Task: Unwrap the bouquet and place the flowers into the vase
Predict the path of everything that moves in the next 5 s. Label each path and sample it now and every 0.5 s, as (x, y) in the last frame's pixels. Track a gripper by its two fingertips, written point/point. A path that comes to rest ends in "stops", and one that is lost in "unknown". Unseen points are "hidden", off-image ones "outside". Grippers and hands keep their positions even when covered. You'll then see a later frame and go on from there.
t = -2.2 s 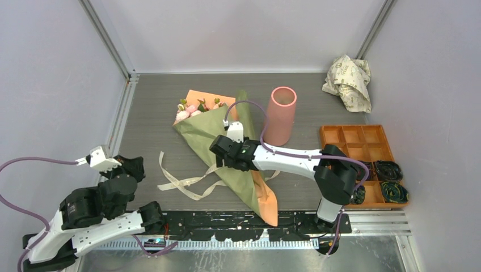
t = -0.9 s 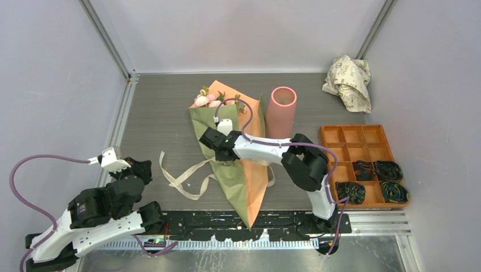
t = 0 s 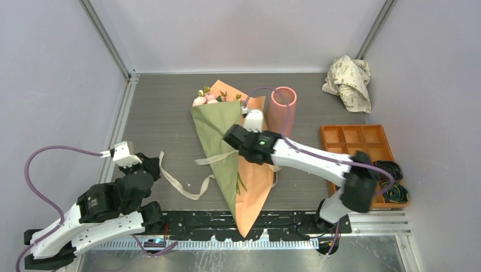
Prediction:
green and orange wrapping paper: (235, 152) (235, 152) (235, 152) (234, 152) (230, 153) (221, 158) stops
cream ribbon: (239, 160) (288, 172) (296, 187) stops
pale pink flower stem with white bud: (215, 129) (215, 129) (215, 129) (215, 129) (215, 129) (215, 129) (215, 129) (216, 129) (219, 132) (228, 142) (240, 158)
long peach flower stem: (238, 135) (238, 135) (238, 135) (237, 135) (235, 135) (235, 135) (235, 135) (234, 136) (232, 137) (230, 139) (227, 145)
robot's left gripper: (155, 158)/(158, 157) (202, 148)/(206, 149) (241, 150)/(244, 151) (242, 159)/(244, 159) (184, 156)/(187, 155) (165, 149)/(167, 149) (165, 135)/(169, 134) (172, 139)/(177, 138) (170, 143)/(175, 142) (172, 144)/(176, 144) (177, 148)/(181, 147)
robot's right gripper: (249, 145)/(249, 145) (317, 156)/(320, 158) (313, 145)/(333, 157) (311, 135)/(331, 145) (281, 128)/(304, 132) (225, 118)/(238, 117) (215, 120)/(226, 119) (218, 127)/(221, 127) (218, 120)/(218, 120) (220, 93)/(220, 93) (239, 155)/(246, 153)

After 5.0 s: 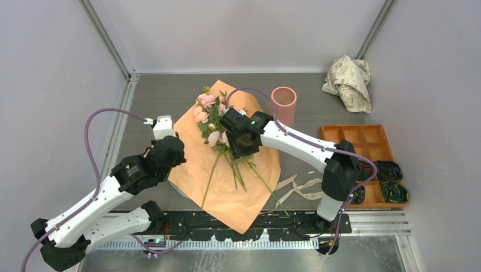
pale pink flower stem with white bud: (241, 159) (241, 159) (236, 156) (240, 109) (278, 43) (294, 32) (298, 41) (283, 61) (278, 75) stops
robot's left gripper: (177, 148)/(182, 148) (180, 150)/(184, 149) (180, 150)/(184, 150) (182, 151)/(186, 150) (185, 150)/(189, 149) (189, 149)/(192, 149) (191, 148)/(195, 148) (201, 143)/(208, 143) (209, 136)/(219, 136) (220, 141)/(226, 141) (226, 140)/(228, 140)
robot's right gripper: (238, 157)/(248, 154) (237, 161)/(251, 155) (240, 151)/(241, 150) (239, 107)/(240, 107) (280, 35)/(281, 35) (303, 13)/(304, 13) (306, 31)/(308, 31) (286, 62)/(310, 65) (294, 68)/(324, 74) (301, 80)/(328, 87) (302, 86)/(329, 92)

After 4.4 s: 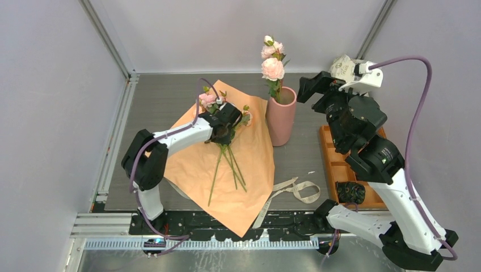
long peach flower stem: (228, 144) (229, 143) (229, 142) (229, 142) (229, 142) (229, 142) (230, 141) (229, 141) (228, 141) (226, 135) (219, 115)
robot's left gripper: (219, 141)/(225, 141) (226, 140)/(228, 141) (225, 140)/(228, 140) (227, 140)/(228, 141) (220, 130)/(220, 130) (216, 138)/(226, 139) (225, 145)/(235, 147) (225, 145)/(229, 145) (223, 141)/(229, 143) (225, 147)/(228, 148) (218, 134)/(219, 134)
robot's right gripper: (301, 78)/(329, 85) (301, 85)/(328, 91) (302, 88)/(328, 94) (302, 90)/(329, 96) (302, 92)/(328, 99) (297, 96)/(323, 101) (298, 100)/(324, 106) (303, 103)/(328, 109) (299, 104)/(325, 110) stops

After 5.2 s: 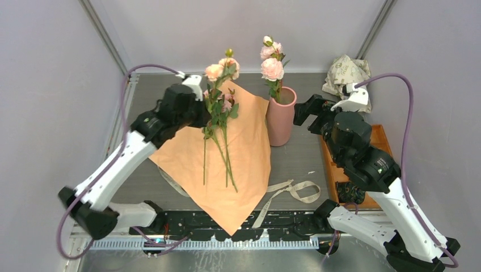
long peach flower stem: (215, 105) (232, 37) (275, 24) (291, 32) (295, 50) (297, 57) stops
robot's left gripper: (209, 116)/(210, 116) (228, 47)/(229, 48) (288, 29)/(288, 29) (291, 38)/(291, 38) (281, 81)/(285, 84) (273, 79)/(282, 85) (222, 91)/(233, 94) (157, 114)/(167, 112) (147, 135)/(155, 132) (143, 147)/(150, 144) (143, 148)/(151, 146)
robot's right gripper: (296, 105)/(321, 110) (304, 110)/(329, 116) (323, 117)/(348, 123) (318, 119)/(343, 124) (312, 121)/(337, 126) (310, 123)/(334, 127) (277, 114)/(300, 114) (201, 155)/(218, 145) (203, 153)/(213, 149) (212, 139)/(223, 137) (216, 142)/(218, 141)

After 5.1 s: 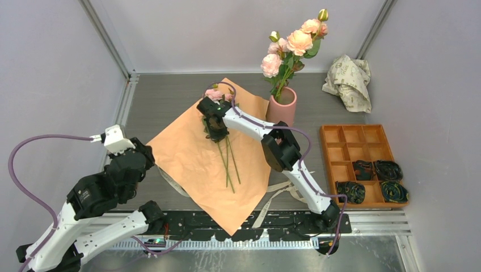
peach flower stem: (215, 139) (213, 100) (288, 53) (292, 35) (295, 42) (296, 56) (294, 73) (288, 89) (287, 89) (283, 90) (280, 90)
robot's left gripper: (143, 148)/(151, 146) (144, 149)/(151, 147) (149, 148)/(156, 145) (156, 146)/(164, 144) (156, 147)/(164, 145) (163, 145)/(170, 143) (171, 144)/(178, 143) (174, 144)/(181, 143) (187, 142)/(196, 141) (213, 134)/(222, 133) (222, 123)/(230, 121)
robot's right gripper: (217, 141)/(217, 141) (212, 124)/(212, 124) (268, 62)/(268, 62) (294, 24)/(295, 24) (299, 40)/(299, 40) (291, 74)/(291, 74) (290, 88)/(291, 89) (278, 98)/(297, 99) (282, 98)/(306, 100) (305, 109)/(328, 113) (303, 120)/(325, 123)

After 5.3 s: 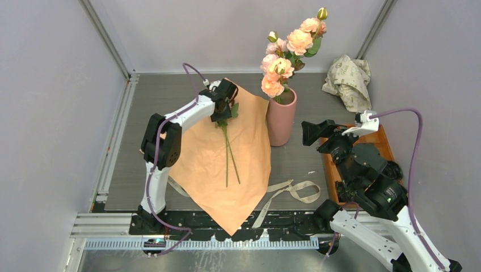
pink rose stem: (222, 125) (220, 125) (217, 122) (216, 127) (225, 128) (231, 129) (226, 132) (226, 131) (222, 123) (216, 95) (241, 49)
pink rose stem: (228, 129) (226, 129) (218, 127) (214, 129) (215, 131) stops
robot's left gripper: (217, 120)/(225, 118) (217, 121)/(219, 120) (214, 108)/(215, 108) (211, 110)/(212, 109) (226, 115)/(228, 114) (225, 117)/(230, 114) (226, 139)/(233, 137) (222, 130)/(228, 129) (224, 134)/(226, 134) (210, 103)/(211, 102) (260, 58)/(262, 58)
robot's right gripper: (303, 121)/(325, 125) (302, 122)/(324, 126) (301, 123)/(323, 126) (300, 124)/(322, 127) (299, 124)/(321, 128) (298, 126)/(320, 130) (296, 126)/(319, 130) (296, 128)/(318, 131) (298, 128)/(320, 132) (297, 128)/(319, 132) (310, 128)/(332, 135)

